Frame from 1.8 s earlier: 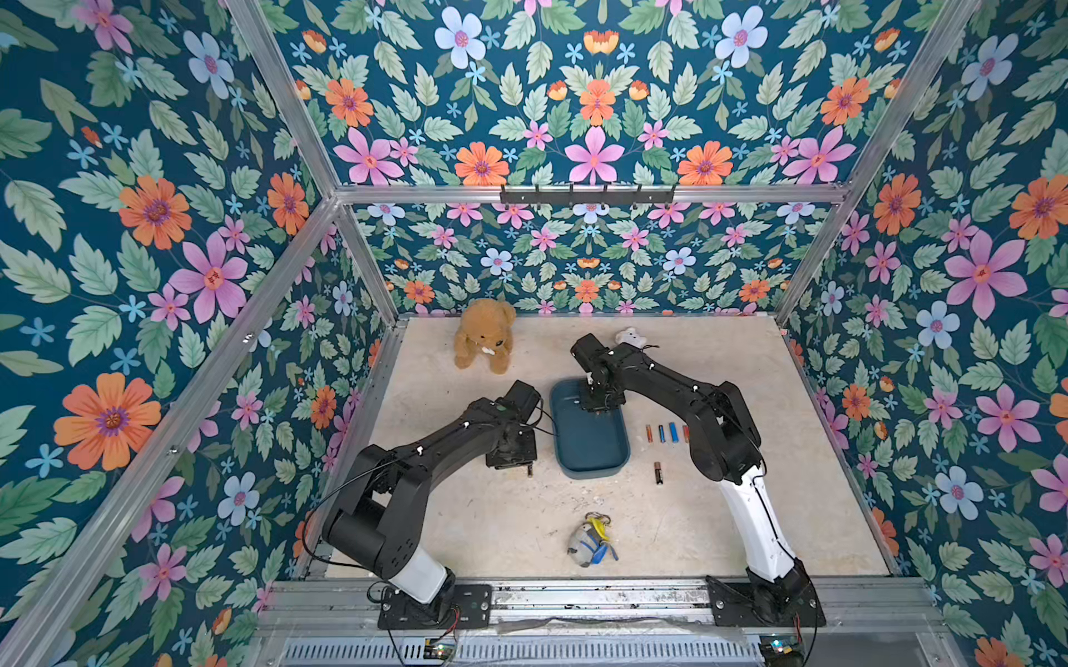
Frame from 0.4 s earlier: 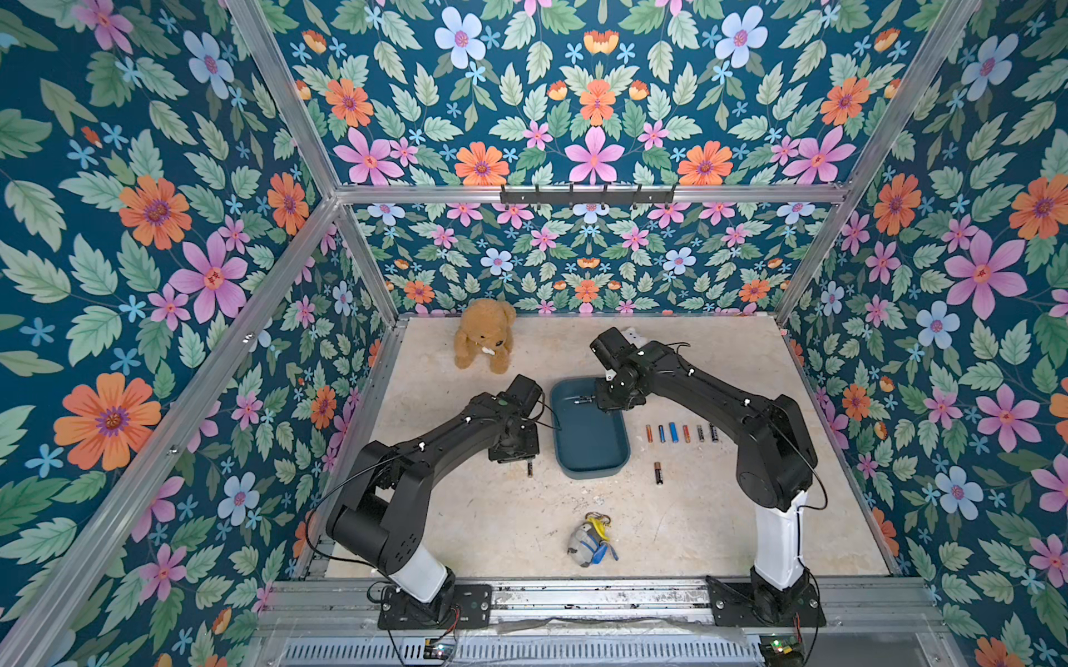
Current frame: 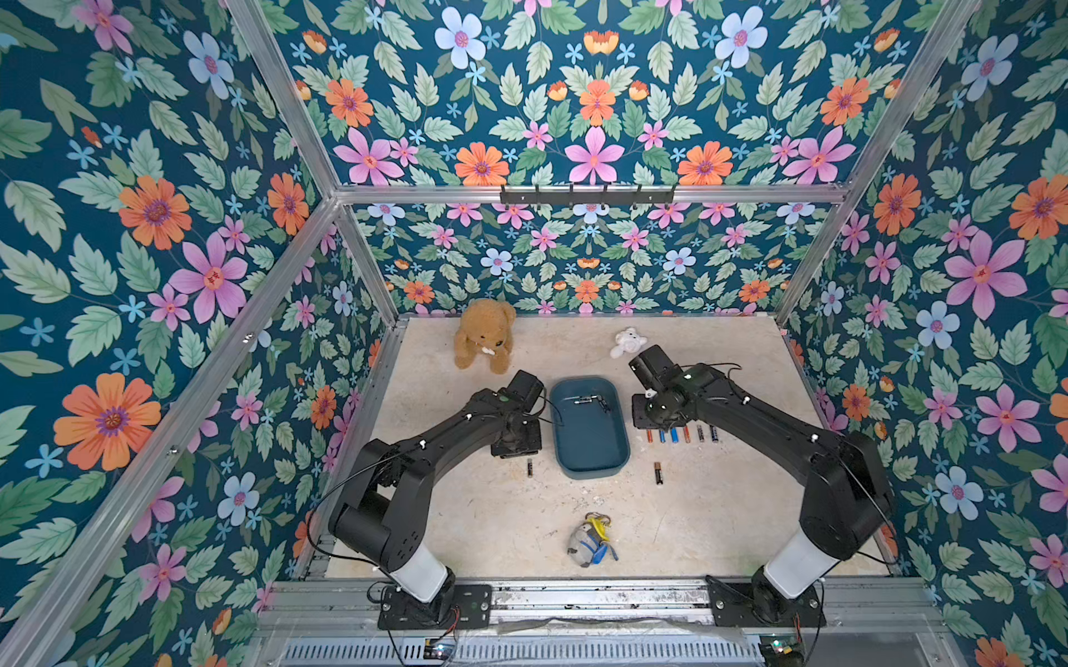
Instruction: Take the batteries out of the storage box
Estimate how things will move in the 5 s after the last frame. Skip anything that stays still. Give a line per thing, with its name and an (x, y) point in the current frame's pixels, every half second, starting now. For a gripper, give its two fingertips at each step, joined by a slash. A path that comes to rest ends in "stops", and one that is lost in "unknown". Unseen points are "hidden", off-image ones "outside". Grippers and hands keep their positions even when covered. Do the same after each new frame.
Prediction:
left gripper: (512, 447)/(527, 447) (514, 444)/(529, 444) (514, 444)/(529, 444) (514, 445)/(529, 445) (513, 447)/(528, 447) (512, 449)/(527, 449) (513, 445)/(528, 445) (522, 425)/(537, 425) (554, 409)/(569, 409) (574, 403)/(590, 403) (586, 404)/(602, 404)
right gripper: (652, 424)/(659, 424) (681, 462)/(688, 462) (674, 475)/(681, 475) (671, 477)/(678, 477) (670, 474)/(676, 474) (669, 473)/(676, 473) (667, 469)/(680, 469) (671, 455)/(684, 455) (672, 437)/(685, 437) stops

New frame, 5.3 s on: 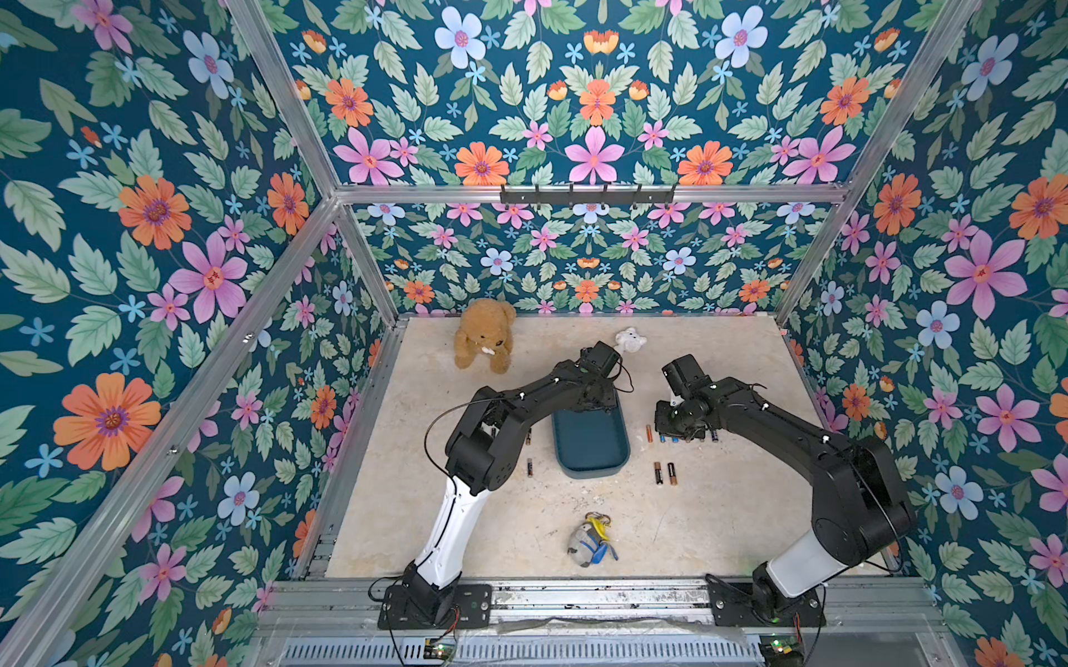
left gripper: (592, 405)/(609, 405) (595, 407)/(609, 407) (597, 409)/(608, 409) (593, 410)/(600, 410) (581, 409)/(587, 409) (540, 436)/(547, 436) (508, 461)/(515, 461) (511, 470)/(518, 470) stops

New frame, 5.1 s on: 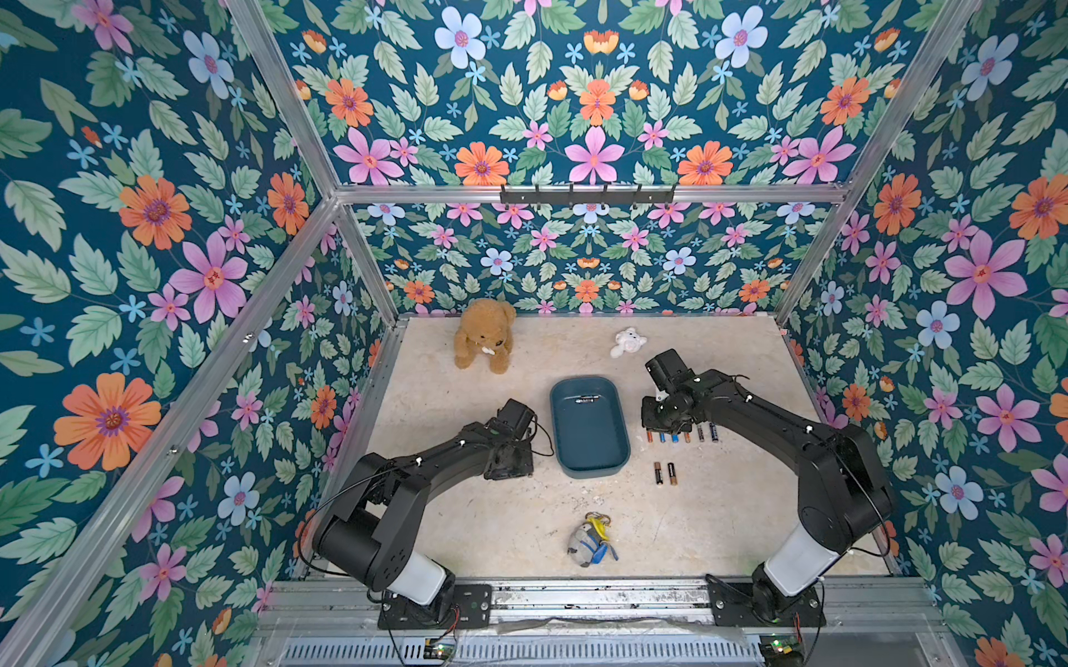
slim black battery: (586, 400) (586, 400) (586, 400) (586, 400) (586, 400) hidden hidden hidden hidden (595, 424) (599, 419)
right gripper: (656, 425)/(669, 425) (656, 425)/(669, 425) (630, 410)/(643, 409) (605, 400)/(619, 397) (590, 402)/(602, 397) (584, 407)/(596, 400) (582, 409)/(593, 400) (582, 407)/(592, 400) (582, 406)/(590, 401) (583, 410)/(593, 404) (586, 407)/(598, 404)

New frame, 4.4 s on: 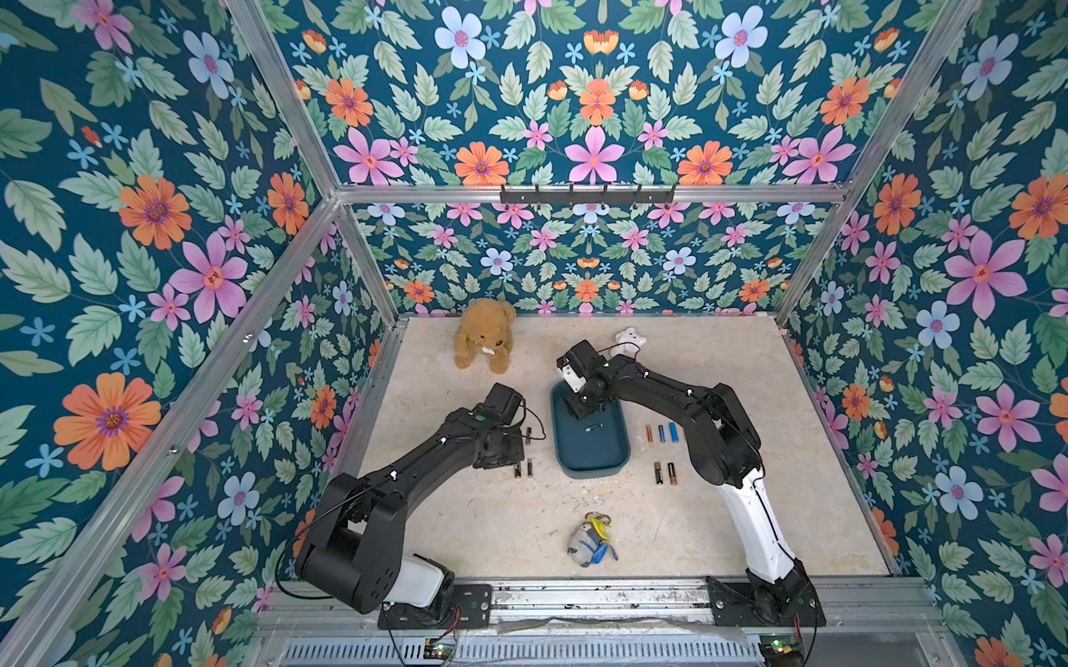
right gripper: (582, 410)/(592, 404) (586, 408)/(597, 404) (589, 405)/(602, 404) (592, 410)/(607, 410) (599, 412)/(612, 412) (602, 413)/(611, 413) (604, 414)/(611, 414) (610, 410)/(616, 410) (639, 420)/(646, 420) (669, 430)/(676, 430) (686, 465)/(692, 465)

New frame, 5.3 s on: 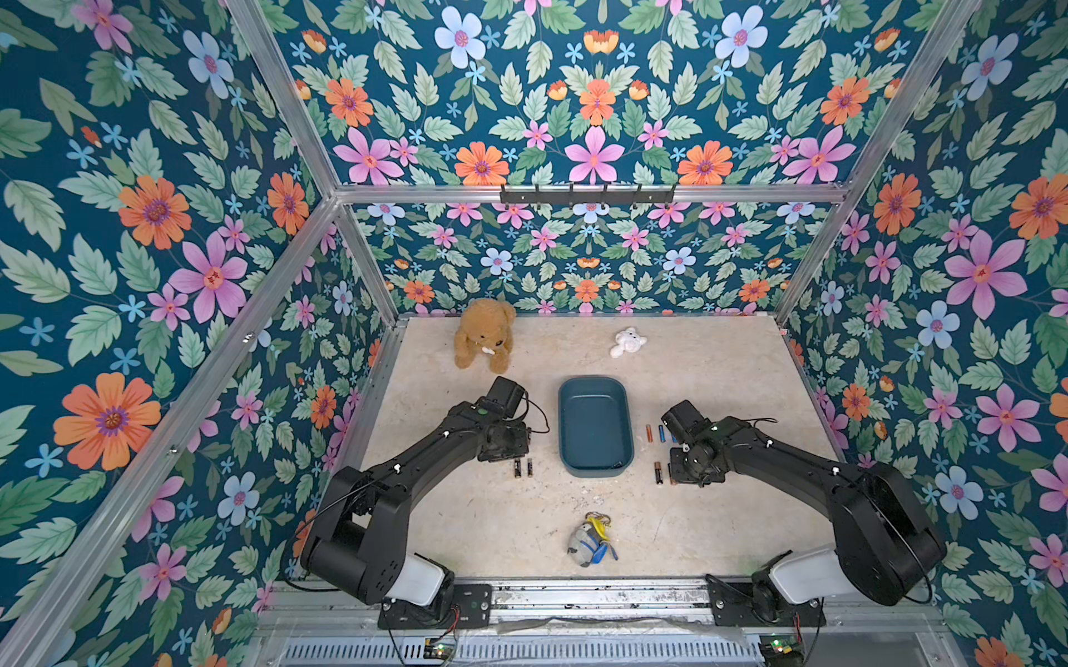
slim blue-grey battery: (581, 395) (581, 395) (581, 395) (581, 395) (581, 395) (581, 395) (581, 395) (581, 396) (582, 397) (578, 405) (572, 418)
left gripper: (501, 452)/(514, 452) (501, 452)/(514, 452) (501, 452)/(514, 452) (501, 452)/(514, 452) (502, 449)/(515, 449) (513, 439)/(527, 439) (533, 432)/(550, 432) (547, 428)/(563, 428) (553, 425)/(560, 425) stops
right gripper: (686, 474)/(692, 474) (684, 474)/(690, 474) (683, 474)/(689, 474) (682, 473)/(690, 473) (681, 470)/(693, 470) (682, 460)/(694, 460) (681, 455)/(694, 455) (681, 456)/(695, 456) (683, 454)/(696, 454) (683, 445)/(696, 445) (684, 440)/(697, 440)

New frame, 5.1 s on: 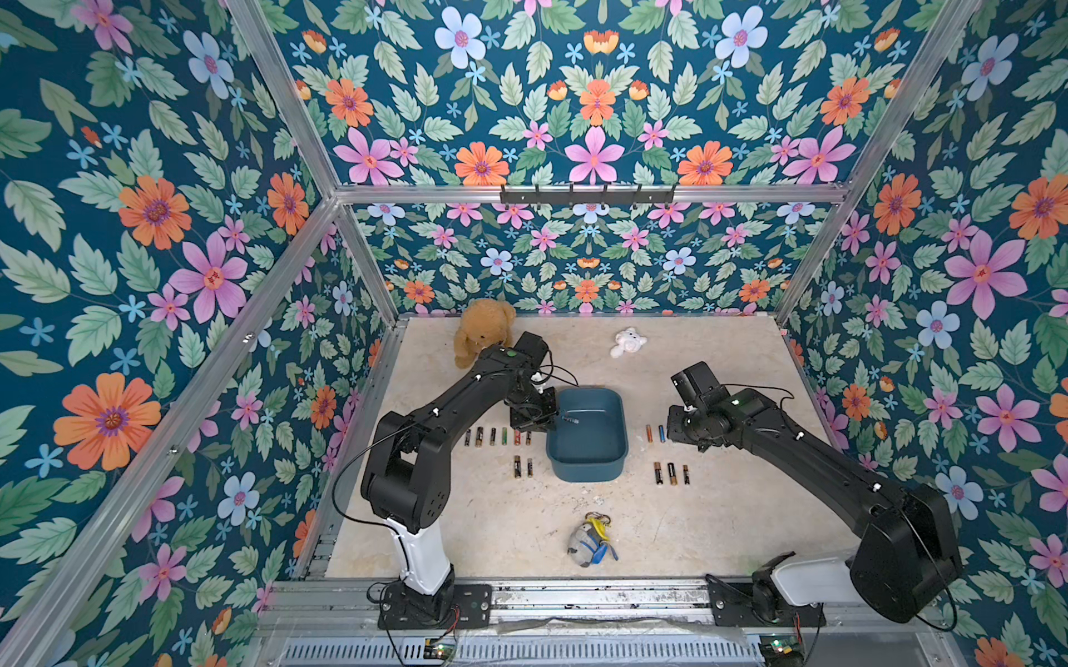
left gripper: (544, 424)/(551, 424) (535, 425)/(545, 425) (529, 419)/(546, 417) (542, 417)/(558, 419) (555, 416)/(571, 421) (561, 415)/(574, 422) stops

